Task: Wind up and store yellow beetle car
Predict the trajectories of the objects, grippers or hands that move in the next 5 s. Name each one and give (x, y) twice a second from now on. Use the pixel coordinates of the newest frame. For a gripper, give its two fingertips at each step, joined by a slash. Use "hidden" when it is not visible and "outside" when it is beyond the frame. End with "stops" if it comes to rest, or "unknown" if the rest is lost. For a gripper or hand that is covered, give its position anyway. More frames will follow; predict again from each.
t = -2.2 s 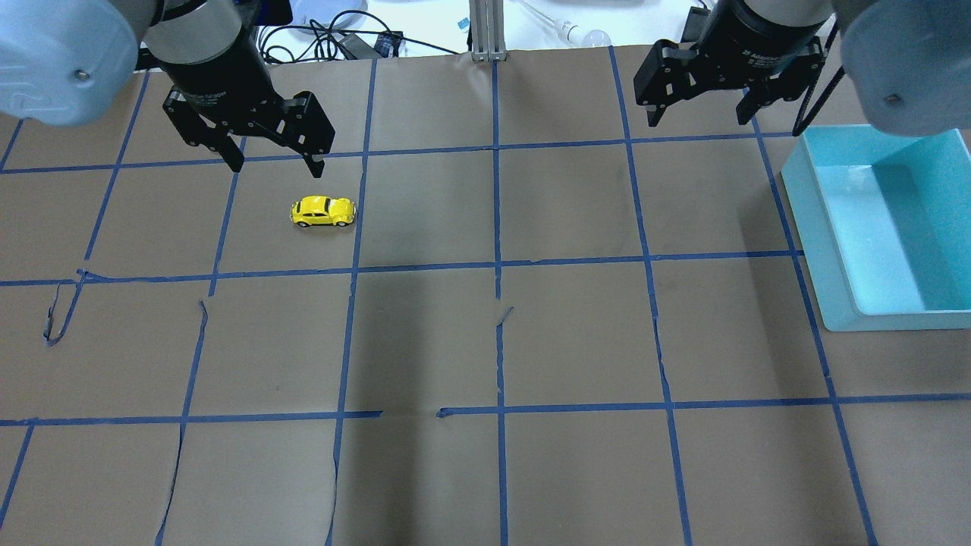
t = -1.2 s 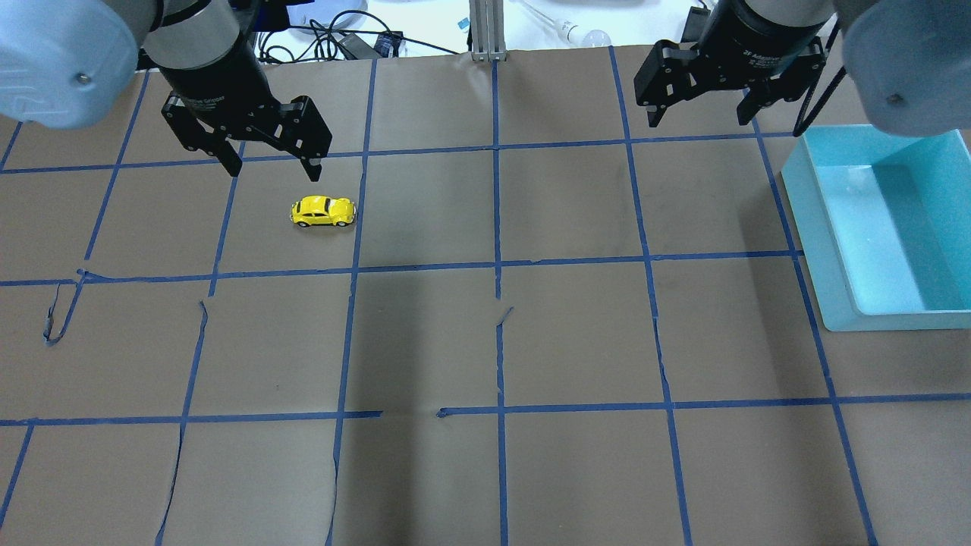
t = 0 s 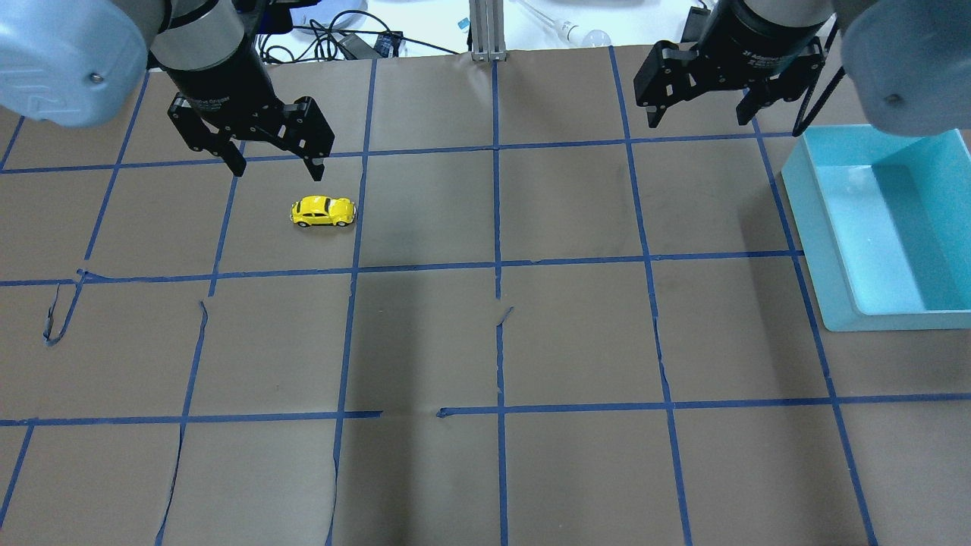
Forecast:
robot's left gripper: (245, 172)/(317, 175) (246, 172)/(318, 174) (246, 172)/(318, 174) (247, 170)/(319, 172) (243, 167)/(315, 167) (246, 173)/(318, 161) (263, 189)/(323, 155) (280, 175)/(322, 132) (289, 193)/(316, 149) (296, 215)/(319, 175) (305, 226)/(326, 187)

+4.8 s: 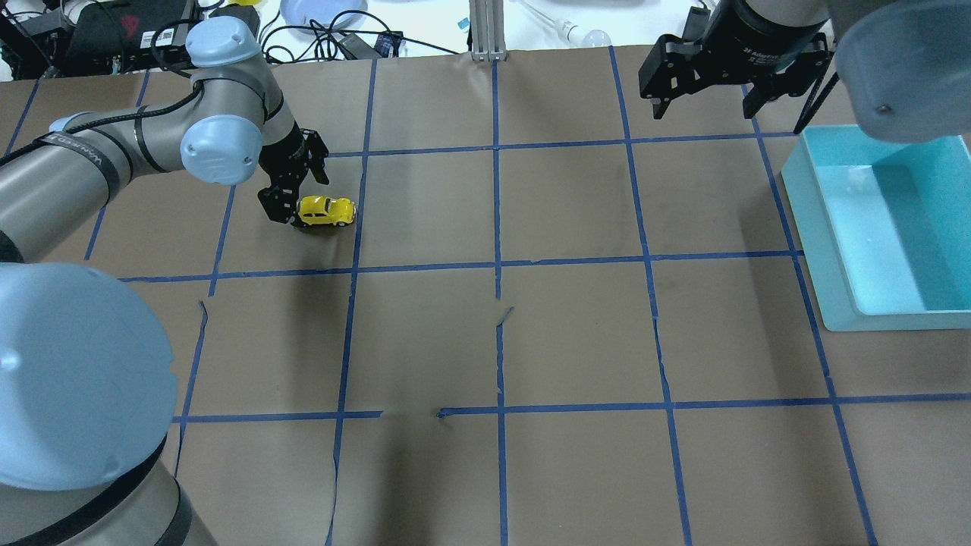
robot's left gripper: (301, 224)/(323, 185) (308, 227)/(328, 188) (309, 225)/(325, 195) (312, 211)/(322, 192) (312, 212)/(320, 192) (312, 213)/(318, 194) (315, 217)/(320, 198) (315, 220)/(320, 201) (316, 223)/(321, 204) (314, 223)/(319, 203) (307, 223)/(312, 204)

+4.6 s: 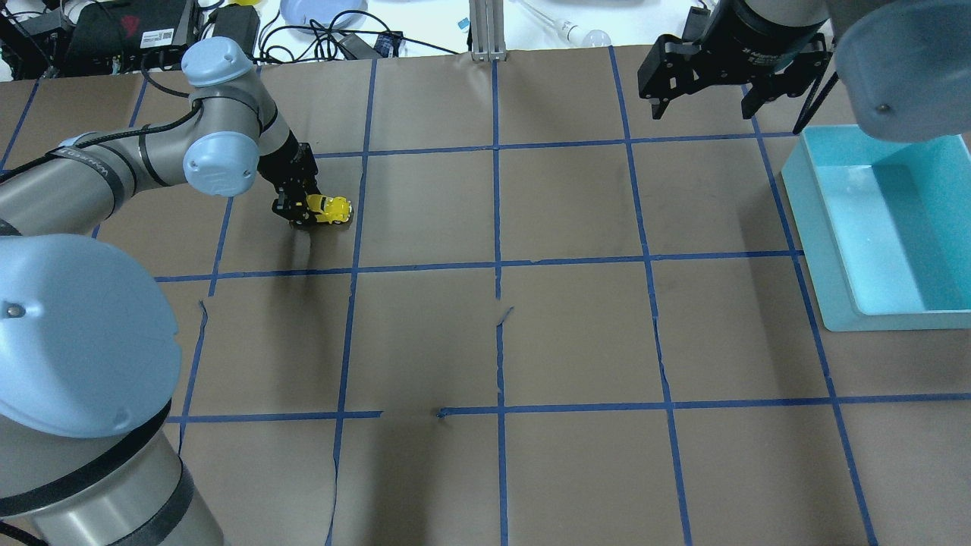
yellow toy beetle car: (320, 209) (313, 209) (305, 209) (298, 209) (290, 209) (286, 211) (276, 211) (302, 211) (343, 211) (439, 210) (550, 210)
robot's left gripper: (314, 223)/(319, 204) (304, 223)/(309, 204) (298, 223)/(304, 204) (292, 223)/(298, 204) (283, 224)/(288, 204) (280, 224)/(285, 205) (268, 225)/(273, 206) (265, 223)/(272, 198) (255, 210)/(269, 168) (227, 184)/(264, 141) (239, 167)/(301, 143)

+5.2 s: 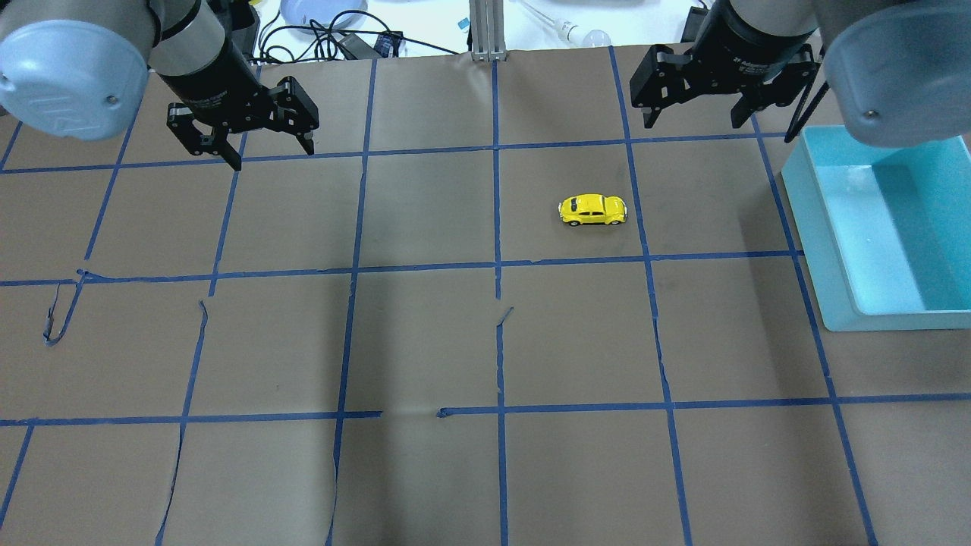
yellow toy beetle car: (592, 209) (601, 209) (610, 209) (610, 209) (610, 209) (610, 209) (610, 210) (613, 208) (642, 183) (754, 158) (860, 159)
robot's left gripper: (243, 166)/(309, 150) (245, 178)/(314, 169) (229, 190)/(302, 189) (205, 198)/(281, 199) (219, 209)/(293, 209) (221, 214)/(295, 214) (221, 219)/(295, 220) (222, 222)/(296, 223) (226, 224)/(301, 225) stops
robot's right gripper: (651, 120)/(731, 120) (641, 144)/(716, 142) (627, 172)/(680, 146) (623, 200)/(647, 159) (615, 207)/(617, 162) (604, 221)/(599, 178) (608, 228)/(601, 188) (607, 222)/(603, 200) (630, 194)/(626, 171) (744, 162)/(744, 137) (863, 163)/(864, 138)

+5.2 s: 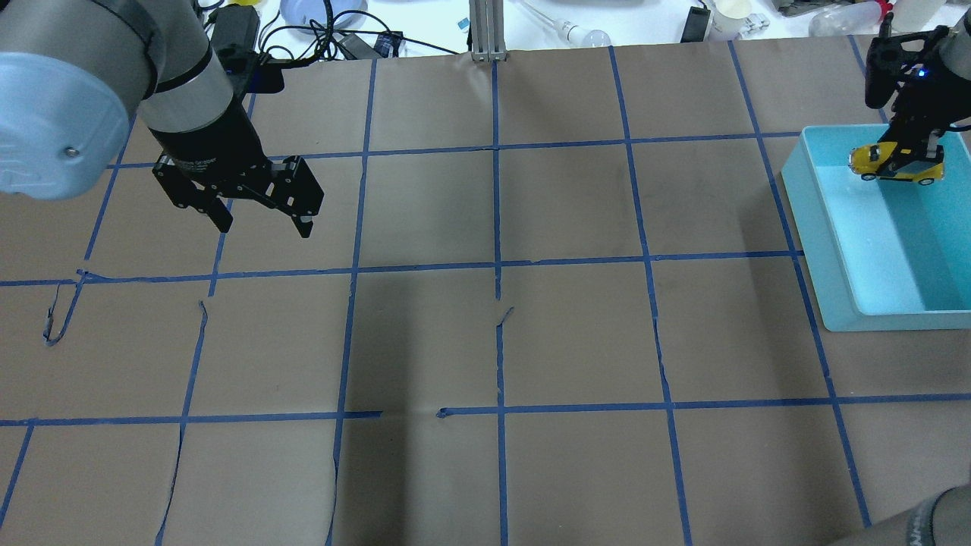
yellow toy beetle car: (897, 162) (909, 177) (885, 223) (879, 235) stops
robot's left gripper: (232, 228)/(306, 231) (233, 225)/(306, 228) (227, 212)/(302, 215) (236, 210)/(310, 210) (240, 212)/(313, 211) (238, 212)/(312, 212) (238, 212)/(312, 212) (239, 222)/(313, 222) stops
robot's right gripper: (885, 169)/(886, 143) (911, 189)/(904, 163) (888, 232)/(879, 208) (885, 245)/(872, 212) (913, 228)/(893, 176) (961, 178)/(932, 123) (953, 162)/(937, 105) (792, 161)/(823, 115) (694, 159)/(762, 138) (678, 127)/(755, 125) (677, 116)/(754, 118)

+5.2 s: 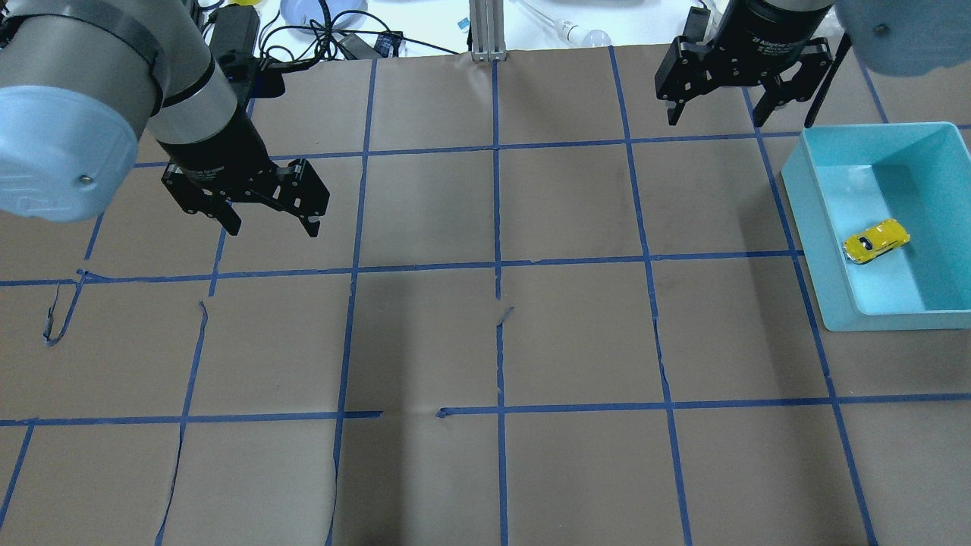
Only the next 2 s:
robot's left gripper: (241, 230)/(314, 230) (241, 230)/(314, 230) (241, 234)/(313, 235) (241, 222)/(314, 222) (237, 207)/(310, 207)

